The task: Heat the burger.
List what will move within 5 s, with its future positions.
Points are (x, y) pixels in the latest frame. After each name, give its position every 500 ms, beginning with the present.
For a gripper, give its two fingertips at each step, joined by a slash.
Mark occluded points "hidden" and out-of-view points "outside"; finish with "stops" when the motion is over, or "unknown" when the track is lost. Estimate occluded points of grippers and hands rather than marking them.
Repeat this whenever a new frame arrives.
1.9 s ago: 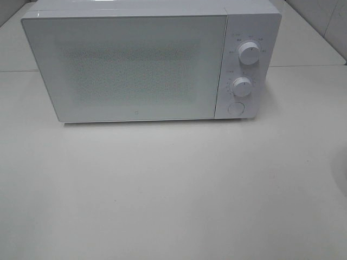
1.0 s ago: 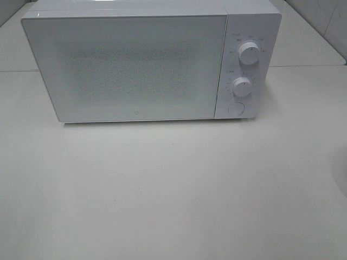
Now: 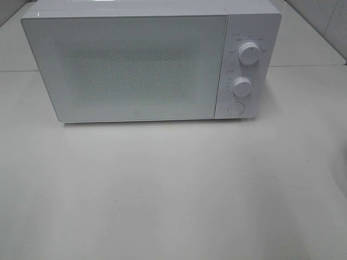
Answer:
white microwave door: (131, 70) (131, 70) (131, 70) (131, 70) (131, 70) (131, 70) (131, 70) (131, 70) (131, 70) (130, 75) (117, 91)
black robot gripper: outside outside outside (266, 116)/(267, 113) (246, 118)/(246, 115) (238, 112)/(238, 110) (232, 109)/(233, 107) stops

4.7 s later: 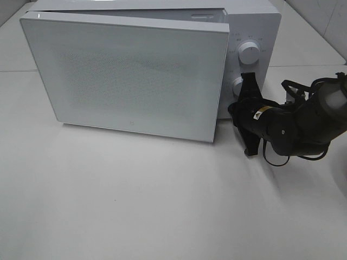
white microwave door: (130, 77) (106, 102) (90, 117) (82, 122) stops
black robot gripper: (229, 109)/(230, 106) (229, 109)/(230, 106) (229, 109)/(230, 106) (230, 109)/(230, 106) (234, 114)/(235, 111) (248, 124)/(250, 121) (267, 164)/(285, 167) (281, 181)/(299, 178) (322, 194)/(344, 189) (332, 192)/(346, 187) (337, 189)/(346, 185)

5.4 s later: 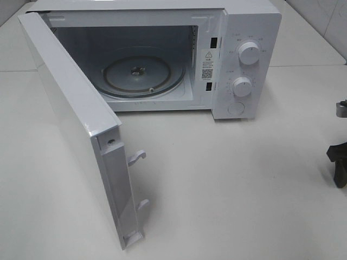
pink plate: hidden hidden hidden hidden hidden (346, 145) (332, 155) (301, 149) (258, 144) (220, 135) (185, 126)
burger: hidden hidden hidden hidden hidden hidden (331, 123) (291, 118) (238, 119) (199, 113) (165, 105)
black robot gripper: (340, 187)/(346, 183) (345, 179)/(346, 177) (346, 174)/(346, 173) (346, 172)/(346, 171) (346, 177)/(346, 173) (346, 177)/(346, 172) (337, 186)/(339, 179) (314, 181)/(316, 174) (284, 174)/(287, 166) (252, 162)/(255, 155) (223, 149)/(227, 142)

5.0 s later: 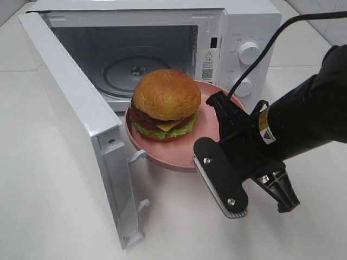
pink plate: (185, 126) (167, 114) (154, 105) (146, 99) (135, 90) (126, 81) (118, 75) (127, 67) (124, 65) (127, 66) (127, 68)
burger: (165, 105) (147, 94) (135, 87) (127, 83) (117, 74) (109, 65) (101, 60) (113, 50) (112, 48) (115, 50) (115, 51)
black robot gripper: (223, 149)/(227, 142) (203, 134)/(206, 128) (189, 124)/(191, 118) (178, 117)/(181, 111) (166, 107)/(169, 101) (155, 98)/(157, 92) (144, 92)/(147, 86) (152, 83)/(155, 77) (144, 82)/(146, 77) (145, 84)/(147, 78) (144, 86)/(146, 81)

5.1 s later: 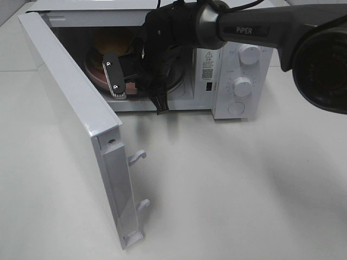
black robot gripper: (144, 87)/(146, 81) (143, 88)/(146, 81) (141, 89)/(144, 76) (139, 92)/(143, 69) (140, 97)/(143, 67) (142, 102)/(143, 65) (144, 107)/(145, 64) (149, 110)/(149, 65) (163, 117)/(165, 68) (188, 126)/(192, 75) (225, 140)/(230, 87)

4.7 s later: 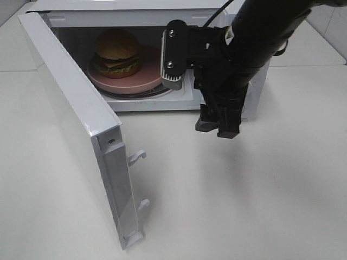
black robot gripper: (200, 128)/(203, 76) (242, 147)/(248, 95) (291, 140)/(300, 101) outside outside outside outside outside outside outside outside

